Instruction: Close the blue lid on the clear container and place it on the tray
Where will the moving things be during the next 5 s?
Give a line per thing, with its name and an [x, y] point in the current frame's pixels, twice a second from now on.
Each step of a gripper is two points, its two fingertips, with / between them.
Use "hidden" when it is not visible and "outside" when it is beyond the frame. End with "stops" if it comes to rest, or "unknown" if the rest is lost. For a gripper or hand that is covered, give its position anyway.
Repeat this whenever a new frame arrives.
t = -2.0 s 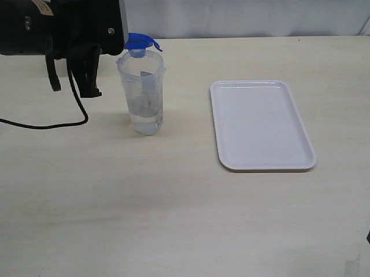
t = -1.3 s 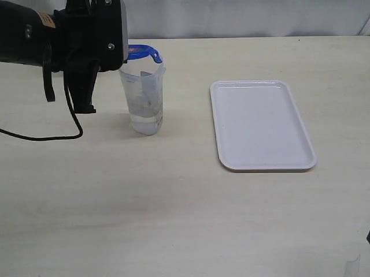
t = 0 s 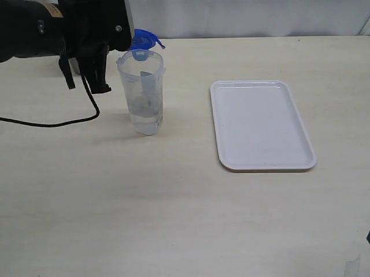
blue lid: [138, 42] [145, 35] [149, 33] [149, 41] [148, 49] [147, 55] [142, 64] stops
robot's left gripper: [128, 31]/[128, 33] [127, 16]/[127, 17] [140, 20]/[141, 22] [142, 31]/[142, 33] [140, 45]/[140, 47] [138, 60]/[138, 62] [137, 79]/[137, 81] [137, 79]/[137, 81] [138, 77]/[138, 79] [138, 78]/[138, 80] [140, 61]/[138, 86]

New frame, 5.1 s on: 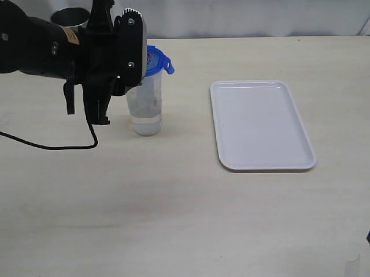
robot's left gripper: [140, 60]/[139, 85] [139, 66]/[137, 95] [106, 36]/[113, 79] [63, 2]/[63, 2] outside [89, 51]/[89, 51] [88, 42]/[88, 42] [87, 41]/[87, 41] [106, 49]/[106, 49] [111, 58]/[111, 58] [115, 59]/[115, 59]
robot's right gripper: outside outside outside outside outside outside outside outside [206, 33]/[207, 32] [160, 87]/[160, 85] [156, 89]/[157, 87]

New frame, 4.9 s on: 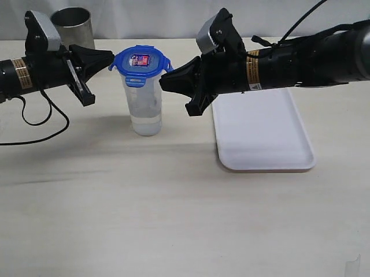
robot's left gripper: [114, 57]/[114, 57] [116, 62]/[116, 62] [116, 64]/[116, 64] [107, 65]/[107, 65] [106, 66]/[106, 66] [106, 67]/[106, 67] [106, 66]/[106, 66] [107, 65]/[107, 65] [108, 63]/[108, 63] [107, 60]/[107, 60] [103, 51]/[103, 51]
robot's right gripper: [156, 88]/[157, 87] [155, 88]/[156, 86] [157, 87]/[158, 86] [183, 79]/[184, 78] outside [147, 2]/outside [130, 50]/[133, 49] [131, 64]/[133, 63] stops

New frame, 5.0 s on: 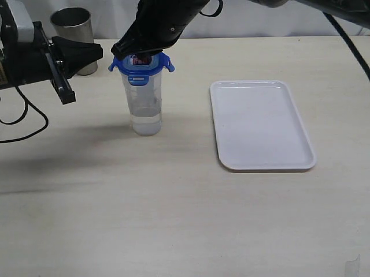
robot's left gripper: [103, 51]/[103, 51] [106, 56]/[106, 56] [110, 58]/[110, 58] [115, 61]/[115, 61] [67, 53]/[67, 53] [99, 88]/[105, 96] [120, 85]/[145, 120] [142, 82]/[165, 117] [143, 78]/[166, 111] [150, 80]/[173, 114] [148, 79]/[173, 111]
robot's right gripper: [133, 64]/[135, 62] [134, 63]/[136, 62] [126, 61]/[128, 60] [126, 61]/[127, 60] [127, 66]/[129, 65] stops

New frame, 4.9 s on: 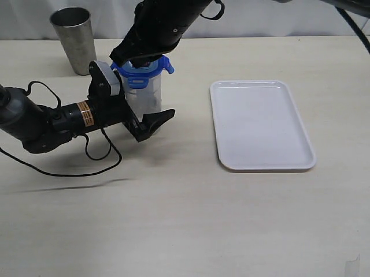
blue lid: [141, 63] [141, 63] [142, 62] [148, 72] [153, 81] stops
clear plastic container: [143, 93] [143, 93] [143, 93] [148, 103] [152, 111] stops
robot's left gripper: [149, 79]/[173, 113] [145, 78]/[172, 104] [151, 83]/[170, 103] [160, 91]/[175, 114] [168, 104]/[174, 132] stops
robot's right gripper: [128, 68]/[130, 67] [128, 68]/[130, 67] [128, 68]/[130, 67] [117, 44]/[126, 33] [138, 68]/[150, 56] [123, 105]/[139, 86] [128, 109]/[139, 85] [141, 112]/[144, 86] [140, 115]/[142, 89] [128, 118]/[136, 89] [145, 92]/[165, 79]

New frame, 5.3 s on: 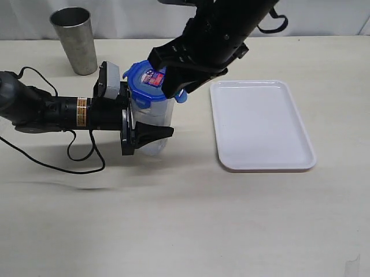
blue lid: [154, 81] [144, 77] [134, 71] [136, 78] [141, 88] [145, 98] [147, 100] [145, 103] [143, 107] stops
clear plastic container: [153, 112] [146, 107] [140, 99] [141, 103] [144, 110] [147, 117] [148, 118] [147, 119] [147, 119] [145, 121] [140, 123]
robot's left gripper: [168, 104]/[174, 133] [164, 101]/[171, 128] [155, 92]/[165, 118] [156, 96]/[164, 123] [164, 107]/[165, 140] [167, 108]/[167, 144] [167, 108]/[167, 144] [168, 109]/[167, 145] [168, 112]/[166, 148] [164, 110]/[164, 144] [168, 123]/[158, 161]
robot's right gripper: [162, 100]/[182, 95] [146, 100]/[166, 101] [125, 94]/[144, 100] [131, 100]/[152, 101] [155, 80]/[179, 72] [154, 93]/[169, 78] [147, 103]/[159, 87] [145, 113]/[158, 97] [141, 121]/[153, 109] [162, 105]/[171, 91] [144, 83]/[145, 59]

